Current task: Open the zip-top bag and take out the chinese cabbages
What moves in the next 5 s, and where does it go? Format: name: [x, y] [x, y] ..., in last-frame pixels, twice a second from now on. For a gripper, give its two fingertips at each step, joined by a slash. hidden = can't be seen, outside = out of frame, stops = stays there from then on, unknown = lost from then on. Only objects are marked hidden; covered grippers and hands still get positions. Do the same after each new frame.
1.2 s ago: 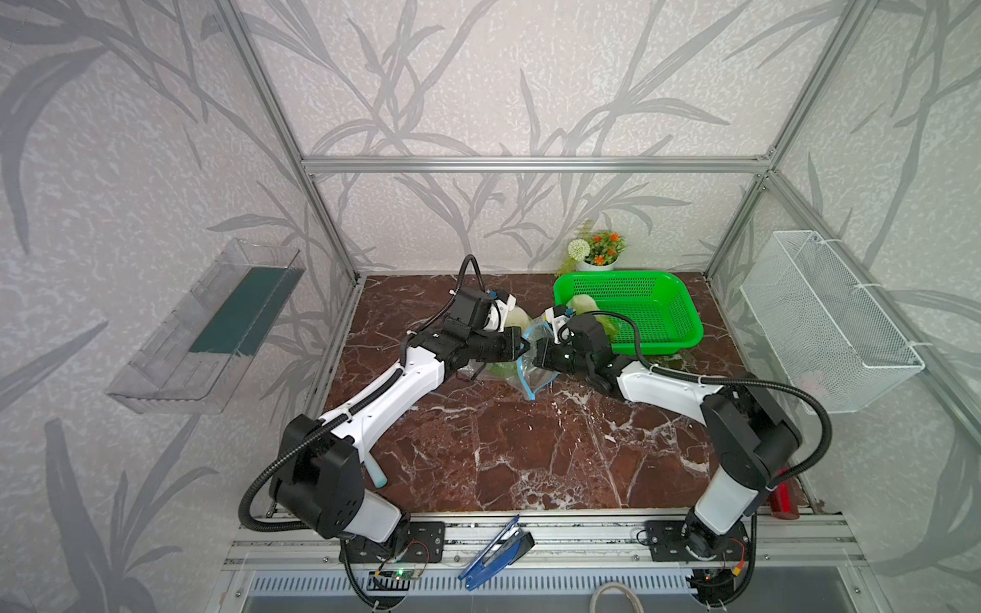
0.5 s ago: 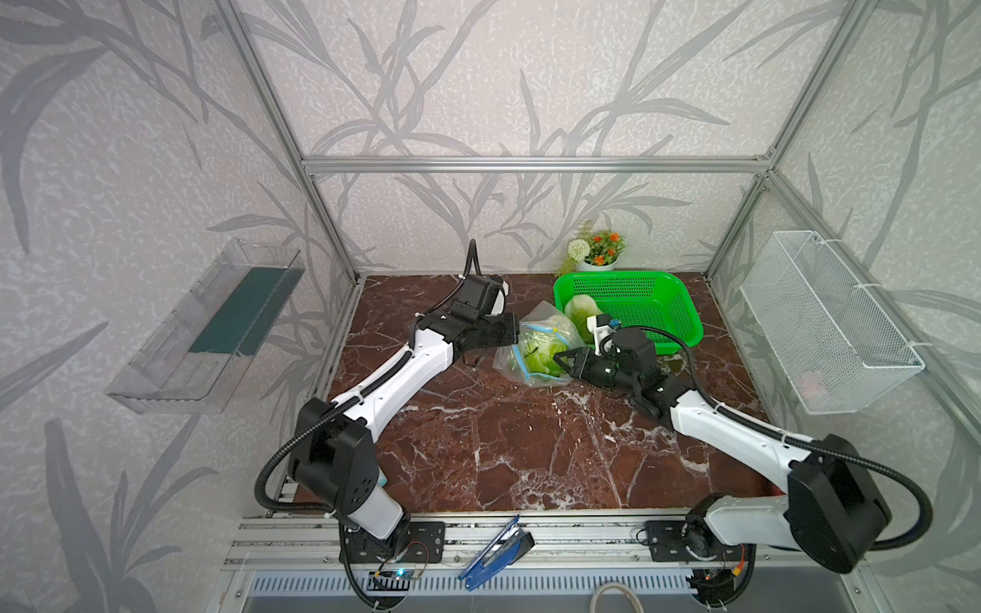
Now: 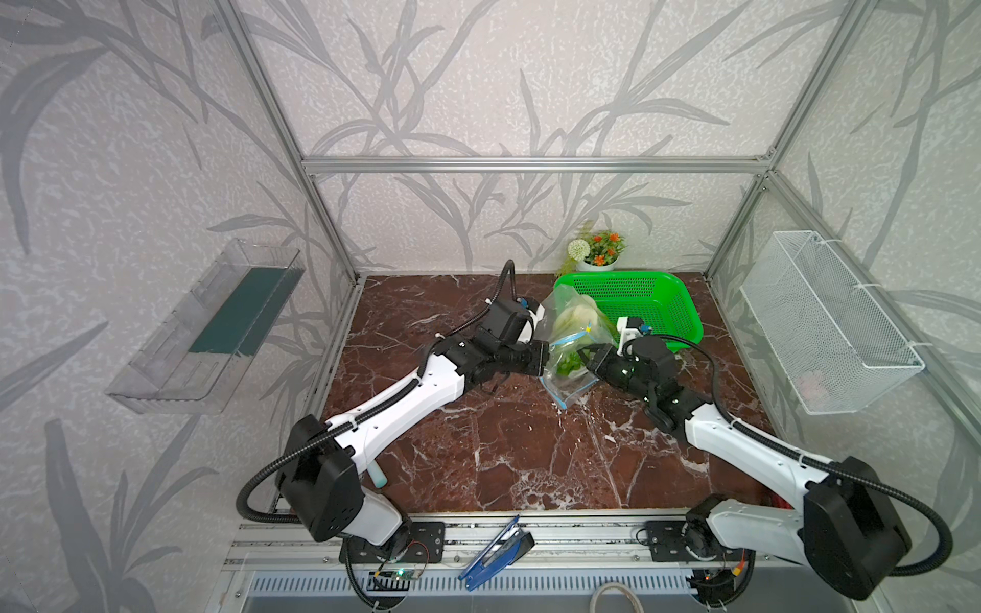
clear zip-top bag: [572, 345] [571, 333] [569, 333] [571, 333] [569, 336] [566, 333] [563, 328] [563, 323] [565, 320] [562, 314] [557, 309]
chinese cabbage: [573, 337] [574, 333] [576, 345] [576, 345] [572, 346] [570, 334] [566, 336] [564, 340] [565, 339] [554, 348] [536, 362]
robot's left gripper: [546, 355]/[547, 355] [526, 351]/[527, 351] [516, 329]/[517, 329] [536, 315]/[537, 315] [540, 319]/[540, 319] [533, 356]/[533, 356] [524, 355]/[524, 355] [514, 340]/[514, 340] [522, 334]/[523, 334] [521, 326]/[522, 326] [516, 312]/[516, 313]
robot's right gripper: [579, 347]/[580, 348] [582, 338]/[583, 339] [584, 355]/[585, 357] [580, 356]/[581, 356] [577, 358]/[578, 359] [579, 332]/[579, 334] [576, 327]/[575, 328] [578, 338]/[578, 339] [584, 346]/[584, 347] [562, 345]/[561, 346] [555, 369]/[555, 370]

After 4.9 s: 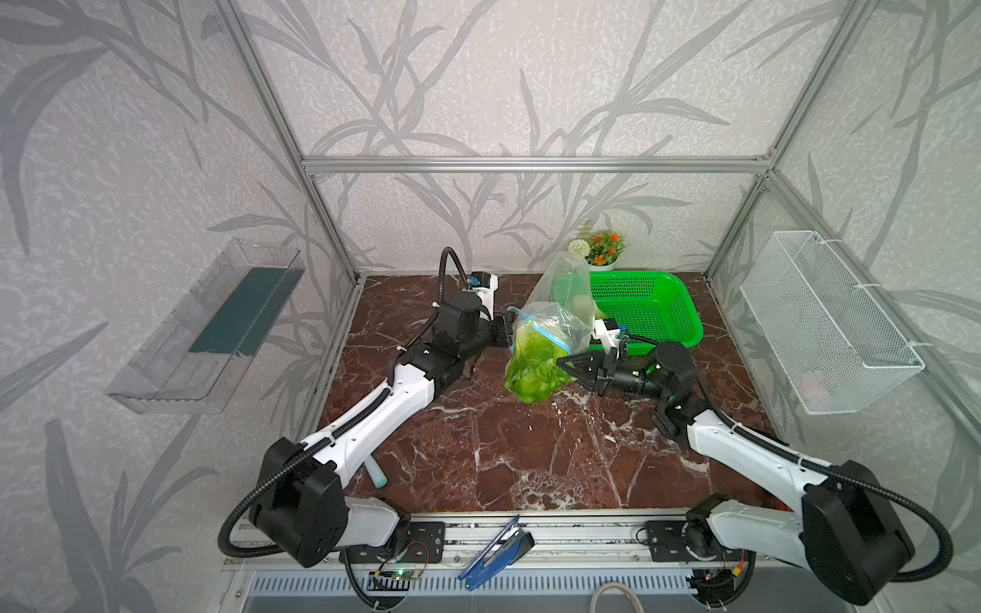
clear zip-top bag: [556, 308] [558, 314] [538, 306] [517, 319] [504, 334] [492, 346] stops
chinese cabbage: [540, 360] [524, 369] [541, 354] [530, 371] [613, 302] [638, 313] stops
robot's left gripper: [515, 315]/[515, 315] [520, 307]/[521, 307] [496, 312]/[496, 311] [482, 310]/[482, 310] [479, 317]/[479, 317] [488, 329]/[489, 329] [476, 322]/[511, 332] [423, 296]/[469, 300] [362, 376]/[403, 363] [358, 384]/[396, 368] [383, 367]/[419, 360]
robot's right gripper: [557, 364]/[557, 365] [539, 384]/[539, 384] [561, 365]/[562, 365] [551, 379]/[552, 379] [629, 316]/[629, 316] [646, 315]/[647, 316] [637, 304]/[667, 308] [659, 318]/[697, 317] [649, 367]/[686, 368] [637, 362]/[673, 359] [622, 362]/[657, 355]

